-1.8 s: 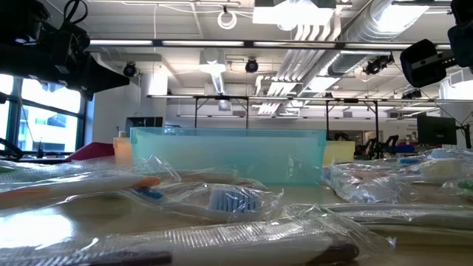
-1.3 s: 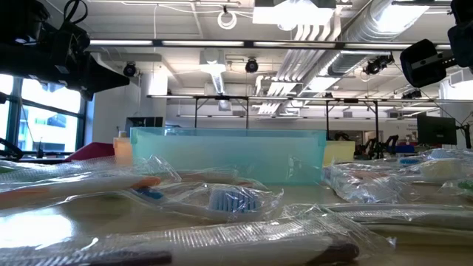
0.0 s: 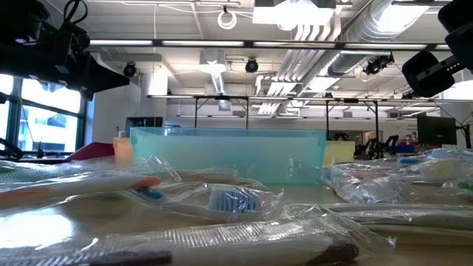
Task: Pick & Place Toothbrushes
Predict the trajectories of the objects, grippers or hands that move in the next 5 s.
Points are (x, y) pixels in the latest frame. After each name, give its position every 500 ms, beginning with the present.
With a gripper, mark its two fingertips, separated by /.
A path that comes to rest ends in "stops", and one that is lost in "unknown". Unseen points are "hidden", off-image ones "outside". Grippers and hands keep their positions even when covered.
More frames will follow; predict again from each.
robot's right gripper: outside outside outside (451, 17)/(451, 17) (431, 23)/(431, 23) (415, 24)/(415, 24) (370, 38)/(370, 38) (355, 26)/(355, 26) (334, 59)/(334, 59) stops

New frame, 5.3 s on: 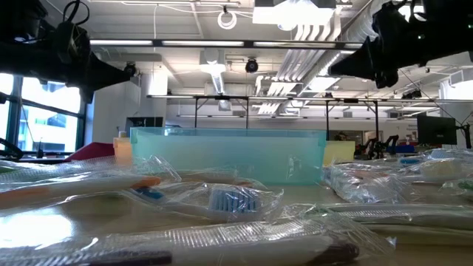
blue toothbrush in clear wrapper: (370, 165) (370, 165) (370, 165) (370, 165) (370, 165) (370, 165) (370, 164) (370, 164) (368, 160) (365, 149) (351, 119)
robot's right gripper: (331, 71)/(331, 71) (321, 85)/(321, 85) (323, 102)/(323, 102) (323, 103)/(325, 105) (333, 108)/(335, 113) (342, 139)/(344, 141) (351, 168)/(353, 167) (353, 180)/(355, 177) (352, 178)/(352, 178) (350, 166)/(350, 166) (341, 126)/(341, 126)

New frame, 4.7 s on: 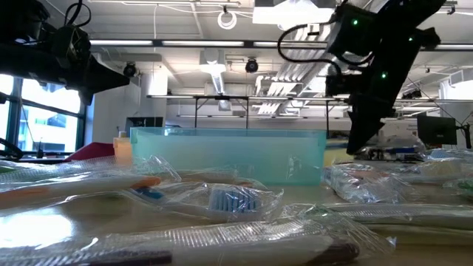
blue toothbrush in clear wrapper: (364, 145) (336, 99) (306, 57) (289, 42) (281, 39) (276, 27) (245, 31) (219, 52) (223, 83) (228, 113) (232, 140)
robot's right gripper: (350, 152)/(350, 152) (328, 105)/(328, 106) (294, 54)/(295, 55) (279, 44)/(279, 45) (272, 39)/(273, 40) (270, 27)/(271, 28) (224, 22)/(224, 22) (217, 62)/(217, 62) (226, 84)/(227, 84) (219, 120)/(219, 120) (225, 147)/(226, 147)

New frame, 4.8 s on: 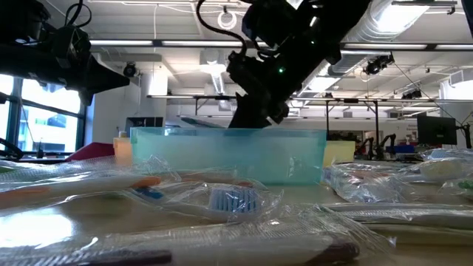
blue toothbrush in clear wrapper: (231, 132) (233, 152) (235, 163) hidden hidden hidden hidden hidden hidden hidden hidden
robot's right gripper: (226, 137)/(226, 137) (230, 158)/(231, 158) (236, 162)/(238, 163) (222, 147)/(226, 150) (221, 102)/(223, 105) (221, 99)/(221, 99) (222, 100)/(222, 100) (232, 109)/(232, 109) (238, 99)/(238, 99) (261, 94)/(261, 95) (289, 56)/(289, 56)

